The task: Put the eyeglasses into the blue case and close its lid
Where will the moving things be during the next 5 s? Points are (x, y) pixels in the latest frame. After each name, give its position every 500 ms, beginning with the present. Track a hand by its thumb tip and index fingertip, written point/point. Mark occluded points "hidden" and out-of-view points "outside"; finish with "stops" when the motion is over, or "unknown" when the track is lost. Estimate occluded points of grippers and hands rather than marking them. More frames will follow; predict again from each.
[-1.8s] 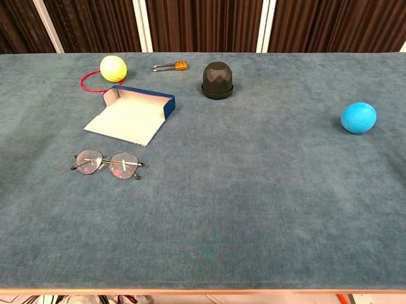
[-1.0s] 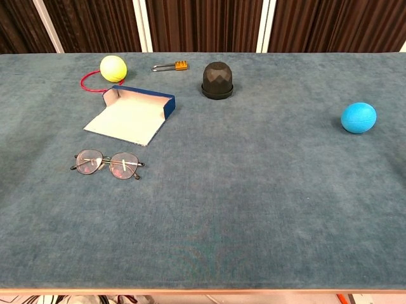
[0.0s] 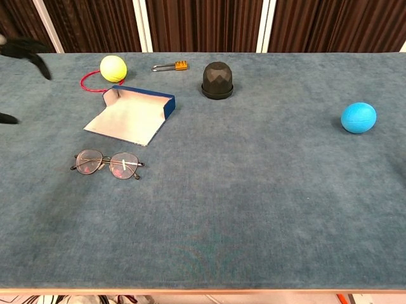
wire-rimmed eyeglasses: (107, 164) (107, 164) (107, 164) (107, 164) (107, 164) (108, 164) (110, 161) (113, 139) (123, 107) (129, 103) (129, 107)
left robot hand: (18, 122)/(50, 79) (66, 142)/(85, 115) (105, 160)/(112, 147) (107, 162)/(113, 153) (109, 162)/(114, 156) (111, 161)/(114, 157) (111, 157)/(113, 154) (111, 136)/(113, 132) (119, 104)/(122, 100) (127, 100)/(129, 97) (128, 104)/(130, 101)

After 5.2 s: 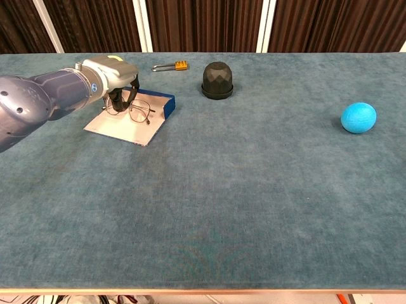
wire-rimmed eyeglasses: (128, 108) (131, 110) (137, 108) (138, 109) (138, 109) (138, 109) (138, 109) (138, 109) (139, 108) (143, 107) (147, 104)
left robot hand: (128, 105)/(129, 102) (131, 106)/(133, 104) (136, 106)/(138, 103) (140, 106)/(142, 104) (129, 98)/(137, 83) (107, 108)/(119, 84) (110, 132)/(132, 102) (117, 136)/(137, 107) (121, 135)/(141, 107) (126, 133)/(144, 105) (133, 131)/(150, 103)

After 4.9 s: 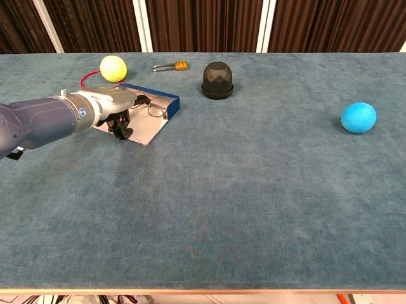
wire-rimmed eyeglasses: (147, 105) (149, 103) (149, 103) (149, 103) (149, 103) (149, 103) (151, 101) (154, 100) (157, 94) (160, 92) (160, 92)
blue glasses case: (136, 113) (137, 113) (137, 113) (137, 113) (137, 113) (137, 113) (139, 111) (141, 109) (152, 98) (154, 94) (154, 94)
left robot hand: (132, 131)/(149, 103) (136, 129)/(152, 103) (131, 129)/(149, 102) (111, 130)/(133, 94) (99, 137)/(126, 97) (112, 141)/(135, 108) (120, 135)/(139, 114) (124, 133)/(141, 115) (136, 116)/(153, 99) (148, 105)/(157, 98) (145, 103)/(148, 98)

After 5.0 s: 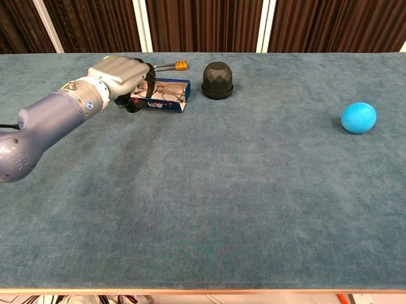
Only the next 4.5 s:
wire-rimmed eyeglasses: (160, 92) (160, 92) (155, 99) (142, 107) (146, 109) (147, 108) (148, 108) (149, 105) stops
blue glasses case: (154, 94) (154, 94) (147, 101) (137, 105) (142, 105) (143, 103) stops
left robot hand: (145, 103)/(148, 98) (141, 101)/(145, 96) (127, 105)/(131, 100) (116, 97)/(119, 92) (128, 88)/(130, 84) (135, 86)/(138, 82) (141, 87)/(144, 82) (144, 88)/(154, 68) (132, 77)/(146, 29) (82, 77)/(103, 14)

